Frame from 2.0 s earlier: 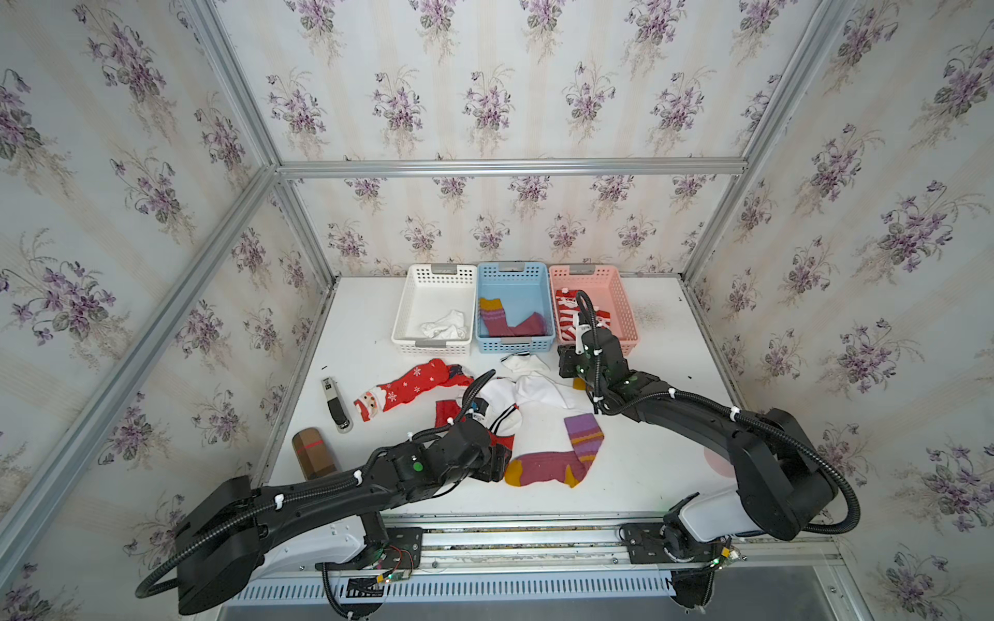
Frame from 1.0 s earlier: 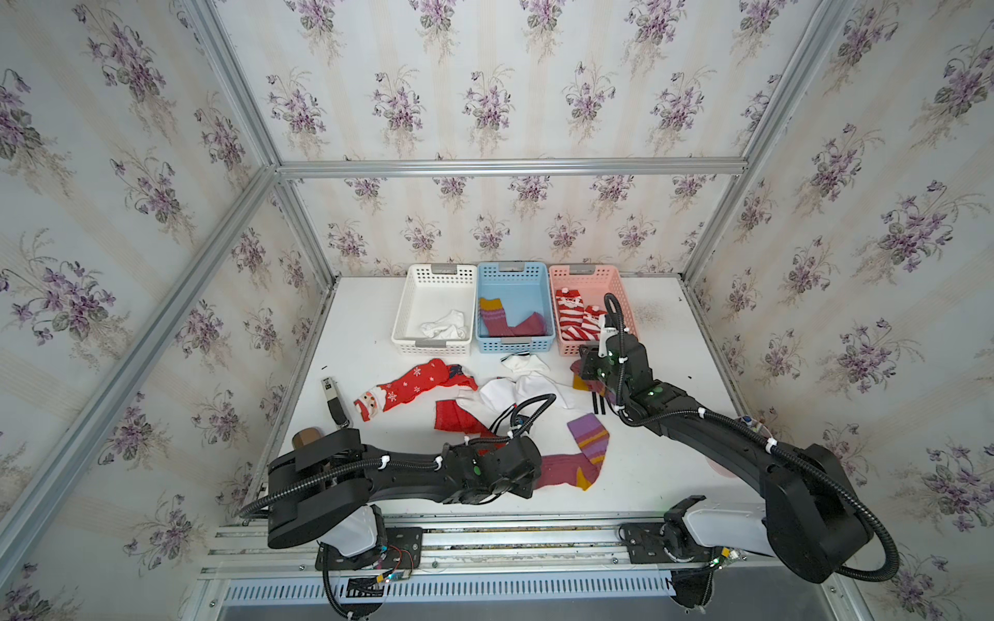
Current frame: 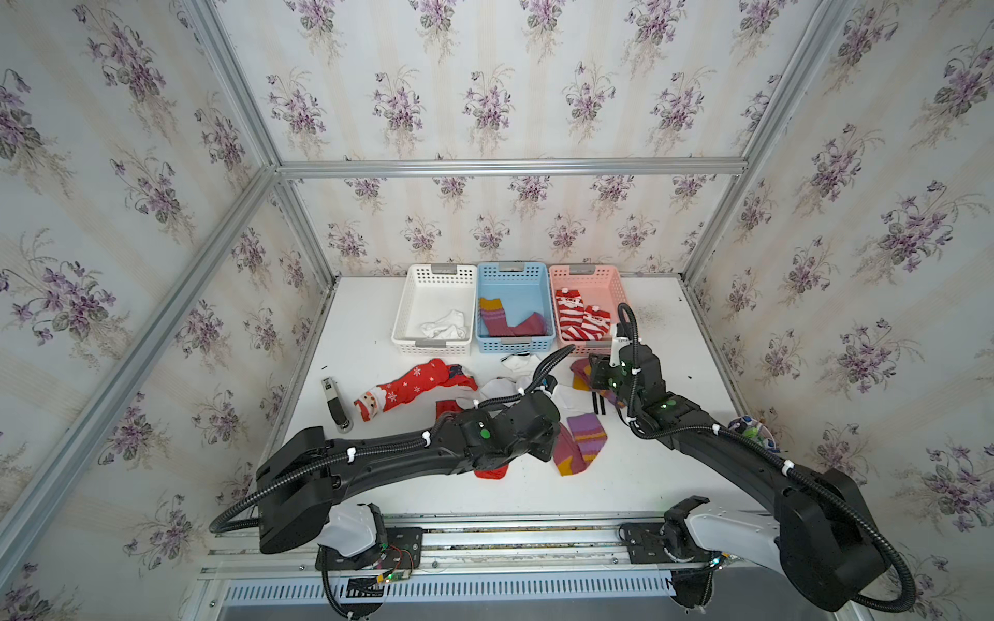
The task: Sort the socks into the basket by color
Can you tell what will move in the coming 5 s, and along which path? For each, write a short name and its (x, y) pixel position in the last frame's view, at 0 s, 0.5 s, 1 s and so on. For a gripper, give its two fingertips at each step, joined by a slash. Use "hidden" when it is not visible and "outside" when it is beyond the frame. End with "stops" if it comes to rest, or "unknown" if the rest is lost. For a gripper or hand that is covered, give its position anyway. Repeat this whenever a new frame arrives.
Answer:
maroon sock with purple striped cuff: (573, 446) (544, 404) (532, 376) (533, 337) (524, 298) (516, 300) (516, 310) stops
robot's left gripper: (551, 427)/(552, 427) (545, 383)/(546, 384) (529, 344)/(530, 344) (528, 293)/(528, 293) (516, 242)/(516, 242) (513, 255)/(520, 255) (499, 274)/(514, 274) (480, 325)/(498, 326) (480, 368)/(498, 371) stops
robot's right gripper: (590, 354)/(598, 355) (594, 357)/(602, 357) (594, 357)/(602, 358) (591, 358)/(599, 358) (591, 360)/(599, 360) (591, 362)/(599, 362) (589, 363)/(598, 364) (588, 364)/(597, 365) (588, 366)/(596, 366) (591, 364)/(604, 365) (589, 370)/(609, 373)

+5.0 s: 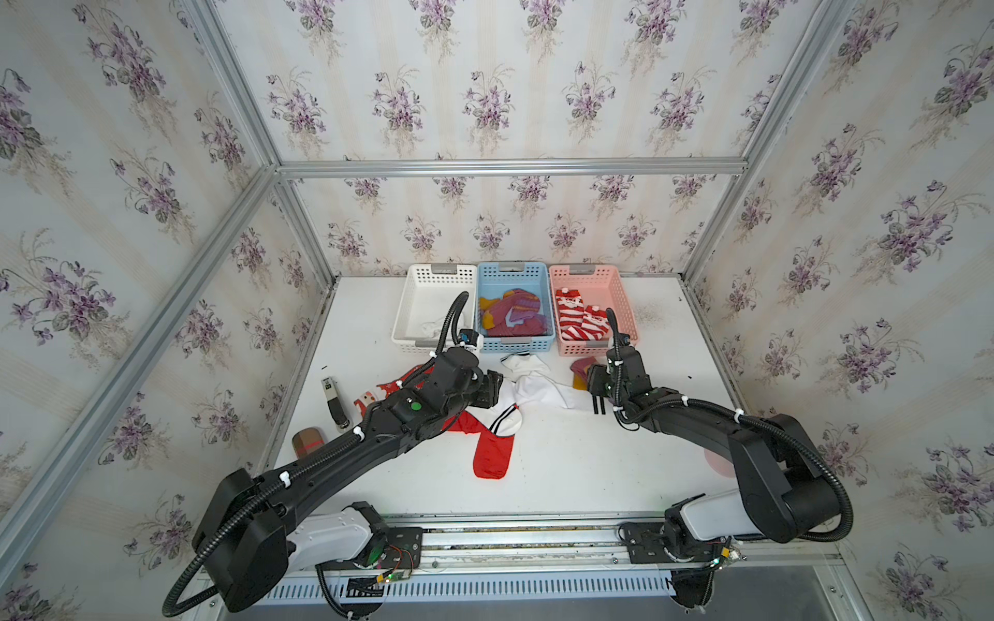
maroon, purple and yellow sock: (596, 376) (596, 376) (595, 368) (589, 356) (578, 342) (557, 314) (532, 300) (517, 306) (511, 312) stops
robot's left gripper: (479, 373)/(501, 376) (479, 373)/(502, 376) (479, 373)/(502, 376) (478, 373)/(502, 377) (478, 374)/(503, 378) (478, 376)/(504, 381) (477, 376)/(503, 382) (480, 380)/(506, 389) (486, 380)/(511, 392) (497, 386)/(520, 402) (513, 393)/(535, 413)
robot's right gripper: (589, 370)/(609, 373) (593, 369)/(594, 369) (591, 349)/(591, 349) (591, 333)/(591, 333) (587, 319)/(587, 319) (566, 289)/(566, 289) (537, 268)/(537, 268) (517, 282)/(524, 282) (531, 303)/(543, 301) (573, 344)/(589, 344) (595, 365)/(613, 367)

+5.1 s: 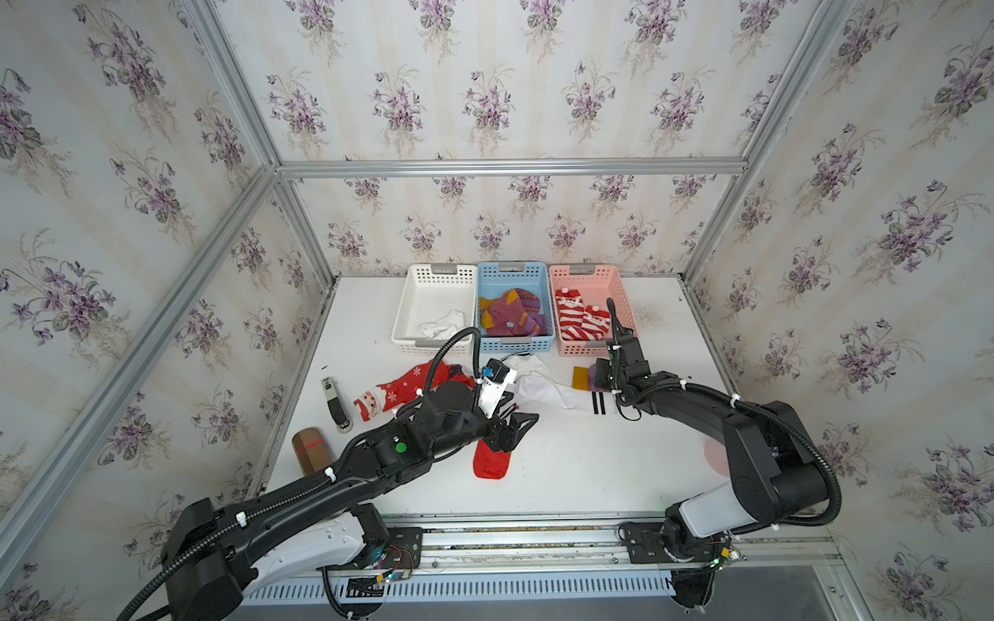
maroon sock with yellow cuff: (612, 382) (611, 381) (603, 371) (594, 360) (598, 322) (579, 276) (548, 260) (529, 280) (518, 303) stops
robot's left gripper: (514, 394)/(536, 414) (514, 392)/(537, 413) (513, 390)/(538, 412) (510, 388)/(536, 408) (500, 375)/(529, 392) (486, 359)/(519, 372) (477, 348)/(509, 356) (466, 346)/(498, 353) (455, 345)/(487, 349) (448, 346)/(480, 349) (438, 351)/(470, 352)
robot's right gripper: (596, 368)/(614, 371) (597, 374)/(611, 376) (603, 374)/(603, 374) (611, 334)/(611, 334) (611, 283)/(611, 283) (583, 247)/(583, 247) (551, 226)/(551, 226) (521, 246)/(521, 246) (508, 281)/(508, 281) (501, 279)/(511, 278) (507, 297)/(518, 296)

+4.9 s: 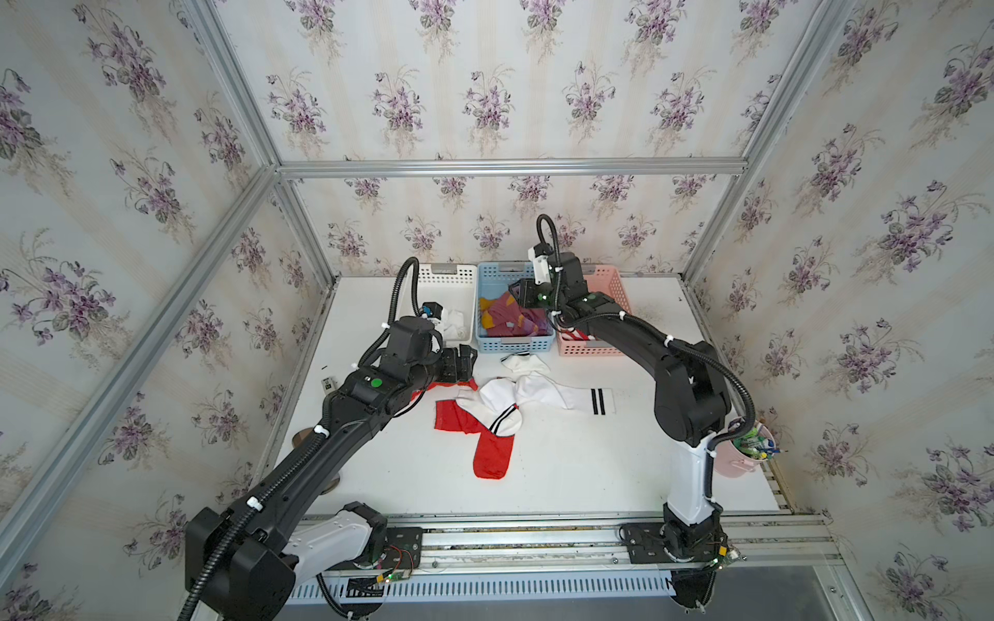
white sock with black stripes: (502, 390) (502, 390) (502, 390) (502, 390) (502, 390) (502, 385) (497, 369) (488, 356) (475, 333) (458, 305) (442, 277)
robot's left gripper: (442, 349)/(474, 351) (437, 365)/(466, 364) (450, 387)/(474, 385) (474, 393)/(490, 392) (480, 397)/(489, 397) (490, 384)/(491, 383) (493, 346)/(493, 346) (484, 324)/(484, 324) (467, 301)/(468, 301) (440, 262)/(441, 262) (435, 250)/(436, 250)
robot's right gripper: (507, 286)/(518, 285) (496, 331)/(507, 327) (505, 354)/(516, 351) (514, 353)/(526, 351) (524, 353)/(536, 352) (530, 356)/(542, 355) (532, 354)/(544, 352) (535, 353)/(548, 352) (540, 356)/(553, 355) (545, 365)/(558, 364) (547, 372)/(559, 371)

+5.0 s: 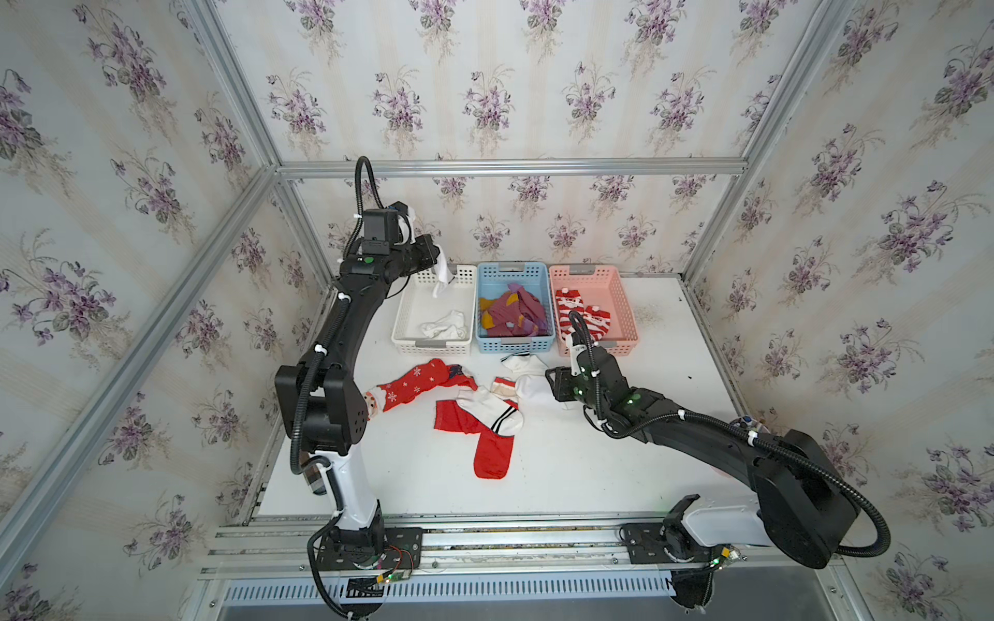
white sock with black stripes: (441, 275) (449, 309) stops
white sock with black stripes: (564, 396) (564, 396) (564, 396) (564, 396) (564, 396) (556, 388) (546, 374) (528, 336) (501, 315) (465, 291) (437, 295)
robot's left gripper: (435, 248)/(435, 247) (426, 270)/(440, 264) (438, 306)/(455, 301) (449, 328)/(470, 325) (448, 328)/(468, 326) (444, 331)/(465, 329) (442, 332)/(464, 330) (439, 334)/(461, 332) (437, 338)/(460, 336) (433, 345)/(457, 344) (427, 352)/(451, 350)
robot's right gripper: (547, 372)/(559, 370) (547, 377)/(561, 376) (544, 385)/(557, 383) (542, 386)/(556, 384) (545, 389)/(555, 389) (549, 386)/(550, 386) (544, 362)/(544, 362) (535, 321)/(535, 321) (510, 301)/(510, 301) (469, 272)/(469, 272) (436, 274)/(441, 273)

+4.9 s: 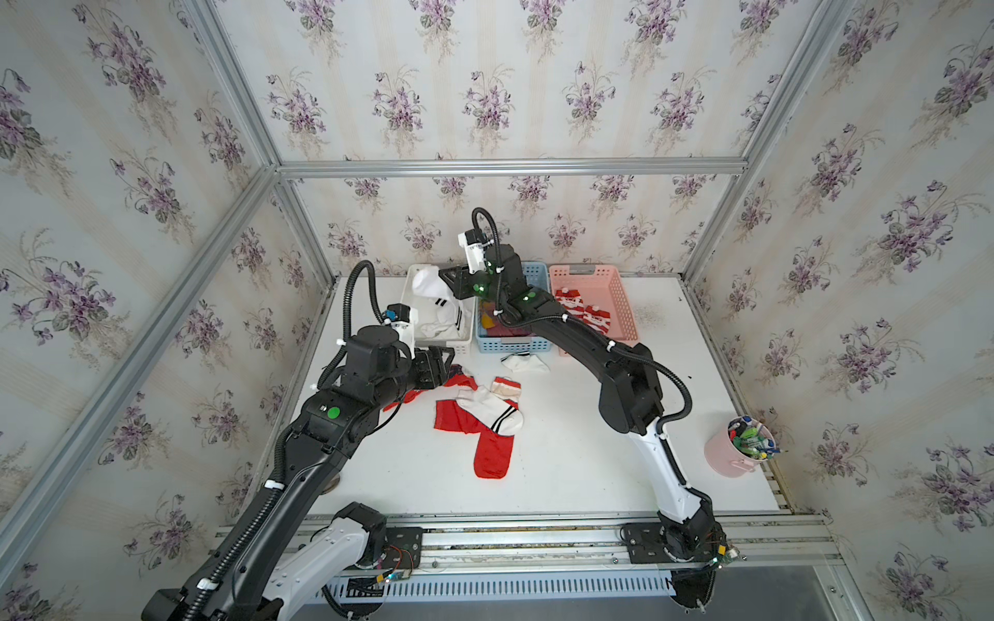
white sock with black stripes: (436, 292) (442, 313) (444, 324) stops
white sock with black stripes: (492, 411) (492, 411) (492, 411) (492, 411) (492, 411) hidden hidden (503, 390) (499, 364) (485, 327) (457, 305)
robot's left gripper: (428, 350)/(452, 349) (428, 354)/(452, 353) (446, 378)/(469, 377) (470, 408)/(491, 410) (497, 412)/(515, 416) (503, 418)/(515, 421) (507, 416)/(511, 417) (515, 394)/(518, 395) (508, 356)/(508, 356) (486, 322)/(487, 322) (462, 288)/(464, 288)
robot's right gripper: (439, 270)/(443, 269) (446, 280)/(454, 278) (481, 310)/(489, 308) (509, 336)/(518, 334) (544, 350)/(553, 349) (559, 350)/(568, 350) (561, 350)/(570, 350) (562, 353)/(571, 353) stops

